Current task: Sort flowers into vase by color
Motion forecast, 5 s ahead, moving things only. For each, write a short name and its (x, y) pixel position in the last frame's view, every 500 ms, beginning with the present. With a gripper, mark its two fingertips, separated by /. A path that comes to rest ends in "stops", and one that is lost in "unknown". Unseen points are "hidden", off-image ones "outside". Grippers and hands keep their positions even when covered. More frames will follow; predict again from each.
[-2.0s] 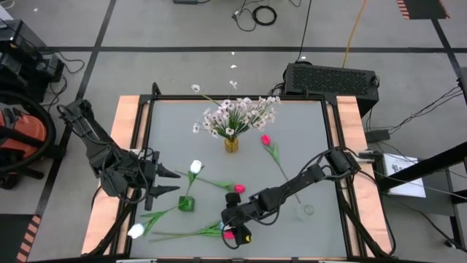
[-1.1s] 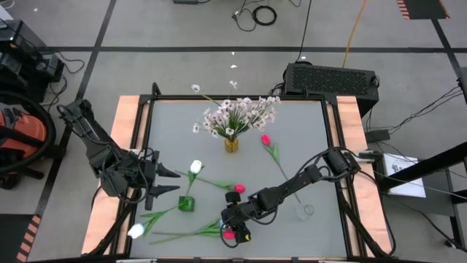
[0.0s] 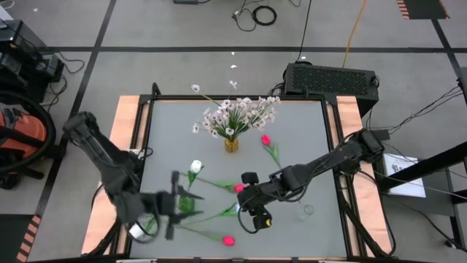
white tulip: (212, 217) (212, 217) (212, 217) (212, 217) (212, 217) (213, 220) (212, 221) (204, 214) (199, 200) (197, 198) (196, 203)
robot's left gripper: (205, 200)/(204, 213) (215, 214)/(215, 226) (214, 215)/(215, 226) (215, 213)/(216, 224) (215, 213)/(217, 222) (217, 216)/(217, 217) (214, 222)/(214, 223) (220, 216)/(220, 217) (210, 193)/(210, 194) (207, 194)/(207, 194) (201, 204)/(201, 204)
robot's right gripper: (242, 211)/(241, 204) (245, 210)/(243, 203) (241, 211)/(240, 204) (240, 211)/(239, 203) (240, 211)/(239, 203) (240, 211)/(238, 203) (259, 208)/(255, 195) (266, 216)/(263, 205) (260, 210)/(258, 202) stops

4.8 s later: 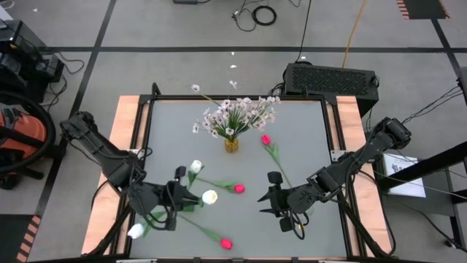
white tulip: (196, 202) (195, 204) (198, 204) (202, 205) (207, 206) stops
robot's left gripper: (204, 202)/(204, 203) (202, 203)/(202, 204) (203, 203)/(203, 203) (203, 201)/(203, 204) (198, 196)/(198, 207) (194, 202)/(193, 215) stops
robot's right gripper: (260, 210)/(258, 202) (260, 210)/(258, 202) (260, 210)/(258, 202) (260, 210)/(258, 202) (260, 210)/(258, 202) (249, 209)/(247, 201) (235, 189)/(235, 182) (236, 192)/(237, 182) (240, 197)/(239, 182) stops

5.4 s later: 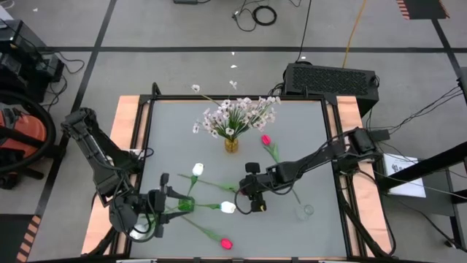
red tulip: (216, 185) (239, 185) (259, 181) (271, 178) (271, 178) (268, 178) (267, 178) (265, 179) (262, 181) (265, 180) (269, 180)
robot's left gripper: (192, 199)/(191, 212) (199, 192)/(198, 205) (230, 198)/(230, 214) (268, 179)/(272, 196) (272, 171)/(275, 190) (274, 165)/(277, 183) (277, 171)/(278, 179) (277, 179)/(277, 180) (274, 177)/(274, 178) (275, 176)/(275, 178) (268, 171)/(269, 182)
robot's right gripper: (244, 194)/(243, 187) (261, 191)/(260, 184) (277, 184)/(276, 177) (287, 180)/(286, 173) (287, 180)/(286, 173) (284, 180)/(283, 173) (283, 180)/(282, 174) (288, 178)/(286, 165) (278, 186)/(274, 171) (264, 187)/(263, 176) (272, 179)/(272, 178)

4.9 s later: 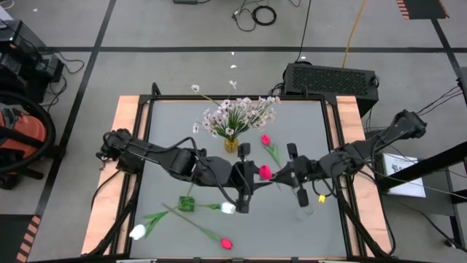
red tulip: (264, 180) (290, 179) (299, 182) (298, 186) (297, 191) (297, 194) stops
red tulip: (201, 228) (201, 228) (201, 228) (201, 228) (201, 228) (201, 228) (201, 228) (201, 228) (202, 229) (207, 227) (221, 238)
robot's left gripper: (271, 176)/(271, 183) (249, 190)/(247, 210) (234, 241)/(227, 260) (222, 257)/outside (218, 256)/outside (220, 250)/outside (213, 235)/(210, 249) (212, 231)/(209, 243) (213, 231)/(212, 236) (218, 230)/(218, 230) (232, 238)/(232, 239)
robot's right gripper: (269, 179)/(269, 178) (291, 189)/(291, 189) (301, 193)/(301, 193) (299, 195)/(299, 195) (296, 197)/(296, 197) (300, 206)/(299, 199) (305, 205)/(304, 194) (305, 208)/(303, 197) (307, 213)/(303, 201) (308, 215)/(304, 203) (311, 214)/(306, 201)

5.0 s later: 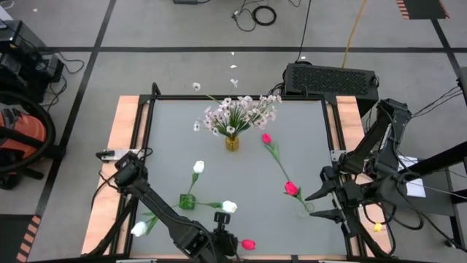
red tulip: (221, 238) (245, 242) (268, 238) (282, 225) (285, 220) (288, 215) (293, 209) (307, 200) (327, 195) (332, 191) (334, 187)
robot's left gripper: (232, 238)/(232, 239) (253, 244)/(253, 245) (283, 235)/(283, 236) (299, 218)/(299, 219) (299, 220)/(298, 221) (298, 214)/(298, 215) (297, 212)/(297, 214) (265, 194)/(263, 210) (240, 206)/(240, 220) (247, 222)/(245, 235) (243, 244)/(240, 258)
robot's right gripper: (311, 214)/(306, 201) (316, 205)/(311, 191) (314, 209)/(309, 195) (312, 216)/(309, 201) (301, 219)/(298, 205) (283, 212)/(282, 198) (282, 207)/(282, 206) (299, 205)/(299, 205) (320, 201)/(320, 201) (323, 198)/(323, 198) (330, 194)/(330, 194)

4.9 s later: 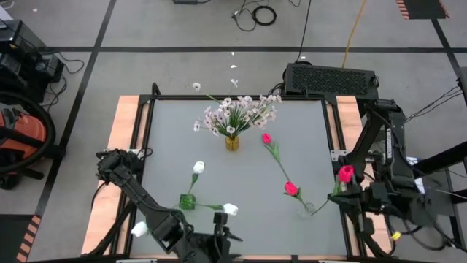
red tulip: (298, 196) (298, 196) (298, 196) (298, 196) (300, 196) (301, 197) (301, 197) (293, 193) (266, 190) (247, 191) (247, 191)
red tulip: (335, 188) (331, 182) (322, 182) (310, 186) (299, 190) (298, 191) (298, 191) (289, 187) (264, 182) (247, 182) (247, 182)
clear glass vase: (306, 210) (306, 210) (306, 210) (306, 210) (306, 210) (306, 210) (306, 210) (303, 207) (292, 202) (283, 199) (283, 199)
robot's left gripper: (242, 240)/(240, 254) (247, 247)/(245, 262) (255, 232)/(254, 247) (260, 227)/(258, 241) (261, 222)/(259, 236) (262, 213)/(261, 226) (261, 216)/(260, 229) (256, 228)/(254, 242) (259, 222)/(258, 235) stops
robot's right gripper: (328, 196)/(328, 196) (328, 188)/(328, 188) (320, 187)/(320, 187) (312, 190)/(312, 189) (312, 199)/(313, 191) (311, 169)/(314, 162) (296, 165)/(301, 159) (284, 165)/(289, 158) (287, 168)/(292, 161) (289, 172)/(294, 165) (276, 182)/(280, 174)

